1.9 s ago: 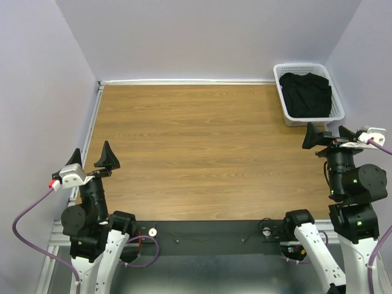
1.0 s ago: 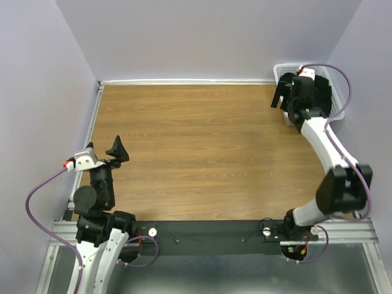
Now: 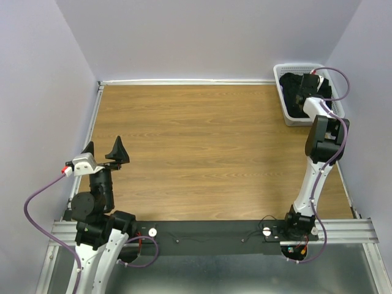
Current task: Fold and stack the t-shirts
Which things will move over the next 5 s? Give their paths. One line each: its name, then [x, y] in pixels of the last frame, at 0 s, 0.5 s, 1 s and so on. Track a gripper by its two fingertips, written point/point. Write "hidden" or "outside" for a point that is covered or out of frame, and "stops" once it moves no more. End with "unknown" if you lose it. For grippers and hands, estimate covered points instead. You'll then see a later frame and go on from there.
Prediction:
black t-shirt: [306, 95] [295, 93] [247, 97] [198, 120] [176, 150] [176, 150] [176, 150] [175, 149] [178, 128] [176, 123] [173, 123]
robot's left gripper: [93, 141]/[119, 135] [93, 140]/[119, 135] [93, 141]/[119, 136] [95, 140]/[121, 136] [131, 134]/[152, 131] [177, 145]/[197, 146] [185, 162]/[201, 170] [190, 167]/[190, 167] [178, 87]/[178, 87] [158, 72]/[158, 72] [152, 76]/[152, 76]
robot's right gripper: [300, 104]/[301, 105] [316, 74]/[316, 74] [267, 41]/[267, 41] [187, 106]/[198, 100] [203, 143]/[217, 140] [221, 150]/[236, 147] [233, 151]/[249, 149] [233, 153]/[248, 151] [226, 153]/[240, 150] [200, 157]/[211, 152] [191, 154]/[201, 150]

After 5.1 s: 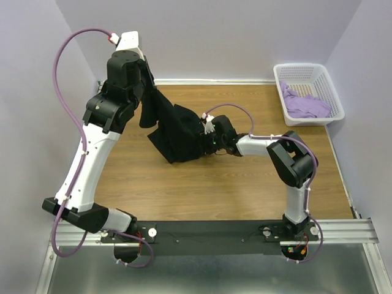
black t-shirt: [172, 123] [182, 109] [194, 112] [200, 129] [204, 134] [205, 136] stops
robot's left gripper: [148, 75]/[148, 75] [115, 67]/[115, 67] [118, 94]/[118, 94] [117, 96]/[117, 96] [136, 94]/[150, 89] [116, 129]/[130, 120] [125, 140]/[137, 134] [132, 137]/[146, 132] [138, 135]/[147, 133] [143, 135]/[143, 135] [134, 133]/[134, 133]
robot's right gripper: [193, 153]/[199, 151] [233, 107]/[233, 107] [261, 96]/[261, 96] [263, 102]/[263, 102] [248, 110]/[259, 108] [247, 116]/[263, 116] [243, 127]/[258, 127] [242, 128]/[257, 127] [242, 128]/[257, 128] [242, 127]/[257, 127] [248, 122]/[260, 122]

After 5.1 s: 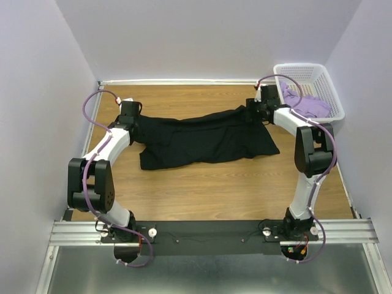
black t-shirt: [205, 139] [205, 138] [205, 138] [205, 138] [205, 137] [206, 137] [207, 136] [199, 128] [191, 92] [178, 125] [198, 168]
robot's left gripper: [134, 135]/[134, 135] [132, 130]/[132, 130] [129, 129]/[129, 129] [130, 129]/[130, 129] [130, 128]/[130, 128] [130, 128]/[130, 128] [130, 128]/[130, 128] [110, 86]/[110, 86] [50, 45]/[50, 45] outside [115, 96]/[115, 96]
robot's right gripper: [245, 118]/[257, 117] [243, 116]/[251, 115] [251, 101]/[258, 103] [248, 114]/[255, 116] [244, 115]/[249, 117] [247, 117]/[253, 119] [248, 118]/[249, 118] [259, 90]/[259, 90] [309, 44]/[309, 44] [340, 64]/[340, 64] [277, 102]/[277, 102]

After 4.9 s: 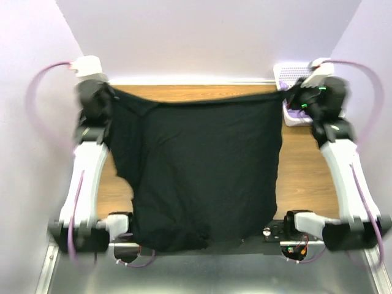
black t-shirt: [197, 168] [204, 162] [205, 152] [206, 153] [206, 155] [207, 156] [209, 157] stops
robot's left gripper: [105, 86]/[105, 86] [131, 96]/[131, 96] [136, 98]/[136, 98] [135, 109]/[135, 109] [138, 116]/[138, 116] [142, 124]/[142, 124] [146, 138]/[146, 138] [152, 148]/[152, 148] [152, 143]/[152, 143] [151, 141]/[151, 141] [145, 134]/[145, 134]
robot's right gripper: [283, 92]/[283, 92] [266, 114]/[266, 114] [265, 101]/[265, 101] [265, 101]/[265, 101] [268, 104]/[268, 104] [269, 106]/[269, 106] [269, 106]/[269, 106] [269, 109]/[269, 109] [269, 109]/[269, 109] [269, 113]/[269, 113] [270, 114]/[270, 114]

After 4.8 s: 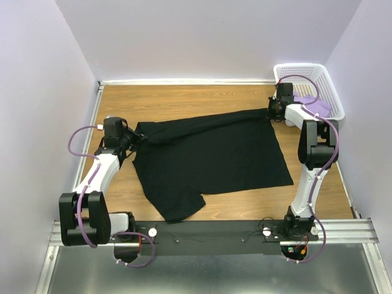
robot's left gripper: [146, 137]/[146, 137] [143, 135]/[143, 135] [146, 149]/[146, 149] [133, 137]/[143, 127] [139, 129]/[145, 124] [137, 126]/[137, 126] [128, 128]/[132, 125] [123, 112]/[130, 108] [135, 124]/[136, 124] [133, 123]/[134, 123] [124, 117]/[133, 111]
robot's right gripper: [269, 116]/[269, 116] [271, 106]/[271, 106] [271, 117]/[272, 117] [263, 112]/[274, 113] [254, 104]/[264, 107] [253, 110]/[262, 113] [254, 109]/[263, 111] [251, 105]/[259, 108] [250, 112]/[258, 114] [254, 114]/[262, 117] [254, 108]/[264, 111]

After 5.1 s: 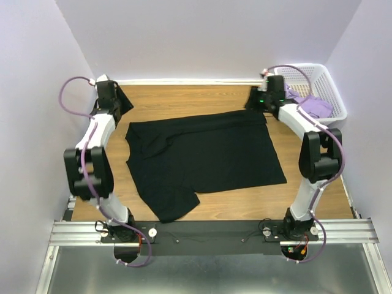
robot's left gripper: [120, 111]/[130, 104] [124, 144]/[134, 138] [125, 145]/[135, 139] [125, 145]/[136, 139] [126, 145]/[136, 139] [126, 145]/[136, 139] [126, 145]/[136, 139] [126, 146]/[136, 140] [130, 149]/[139, 143] [141, 152]/[150, 147] [141, 154]/[149, 149]
robot's right gripper: [243, 106]/[254, 107] [186, 139]/[191, 134] [171, 145]/[175, 140] [168, 146]/[173, 141] [169, 145]/[169, 144] [172, 144]/[172, 144] [175, 146]/[175, 146] [179, 147]/[179, 147] [183, 146]/[191, 139] [202, 138]/[210, 134] [186, 140]/[193, 139]

